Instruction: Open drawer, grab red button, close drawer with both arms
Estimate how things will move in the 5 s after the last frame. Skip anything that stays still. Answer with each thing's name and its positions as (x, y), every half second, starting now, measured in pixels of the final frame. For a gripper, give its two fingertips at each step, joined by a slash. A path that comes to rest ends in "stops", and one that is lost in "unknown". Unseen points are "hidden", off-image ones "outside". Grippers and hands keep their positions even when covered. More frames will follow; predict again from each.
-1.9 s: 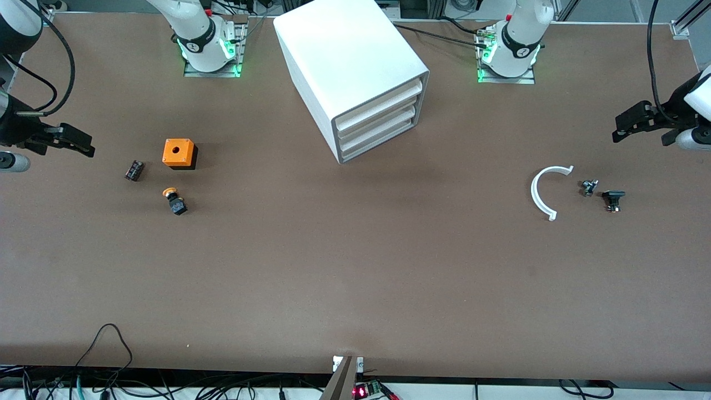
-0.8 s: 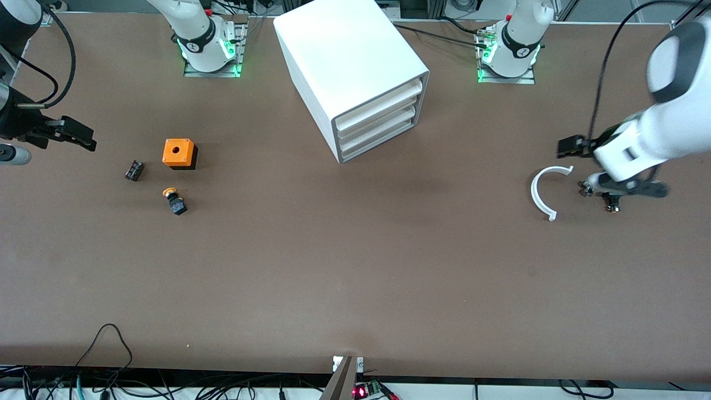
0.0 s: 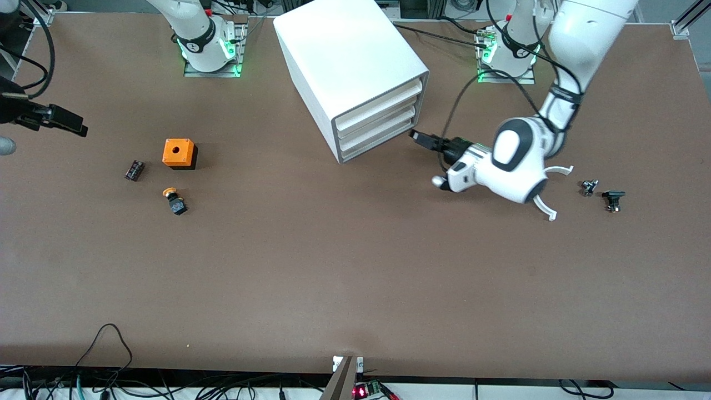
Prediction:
white drawer: (362, 94) (362, 94) (363, 95) (368, 103) (391, 132) (395, 139) stops
robot's left gripper: (412, 133)/(430, 137) (377, 105)/(394, 112) (378, 105)/(390, 110) (392, 123)/(396, 125) (412, 150)/(416, 151) (440, 183)/(452, 187) (528, 193)/(549, 200) (616, 150)/(657, 156) (618, 146)/(662, 144) stops
robot's right gripper: (41, 127)/(84, 133) (43, 126)/(85, 130) (76, 174)/(114, 177) (124, 186)/(163, 184) (182, 218)/(220, 209) (236, 229)/(270, 206) (311, 226)/(337, 198) (355, 191)/(365, 158) (380, 173)/(383, 141) (391, 172)/(390, 141) (397, 163)/(395, 133)

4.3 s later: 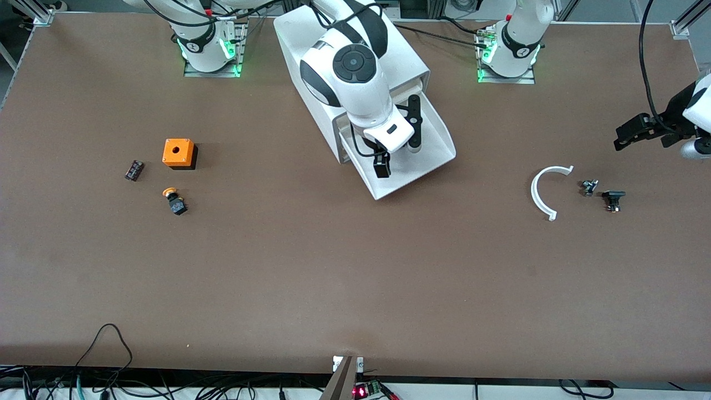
red button with black body: hidden hidden hidden (396, 140) (396, 140) (396, 141) (396, 143) (394, 155) (331, 205) (261, 226) (231, 223)
robot's left gripper: (617, 146)/(661, 144) (617, 146)/(661, 143) (618, 146)/(661, 143) (618, 146)/(661, 144) (618, 147)/(661, 144) (618, 147)/(662, 144) (618, 147)/(662, 144) (618, 147)/(662, 144) (610, 156)/(654, 152) (517, 207)/(551, 197) (443, 222)/(470, 210)
robot's right gripper: (386, 174)/(387, 143) (396, 166)/(394, 136) (396, 161)/(393, 132) (394, 160)/(391, 131) (393, 161)/(390, 133) (395, 155)/(393, 134) (398, 150)/(396, 137) (400, 159)/(399, 146) (330, 213)/(338, 199) (244, 246)/(258, 238) (209, 233)/(223, 231)

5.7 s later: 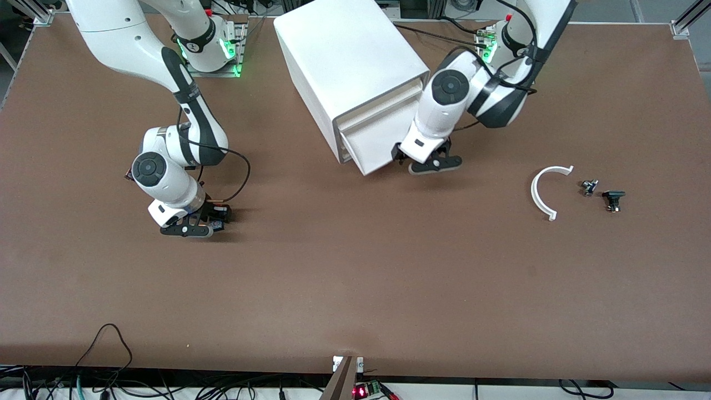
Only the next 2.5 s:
white drawer: (382, 121) (364, 98) stops
robot's left gripper: (401, 161)/(430, 157) (381, 133)/(411, 133) (409, 164)/(440, 158) (517, 173)/(556, 168) (600, 134)/(645, 135) (599, 124)/(646, 126)
robot's right gripper: (205, 220)/(224, 221) (191, 214)/(222, 220) (168, 202)/(202, 211) (110, 203)/(143, 218) (46, 180)/(84, 194) (39, 175)/(83, 182)

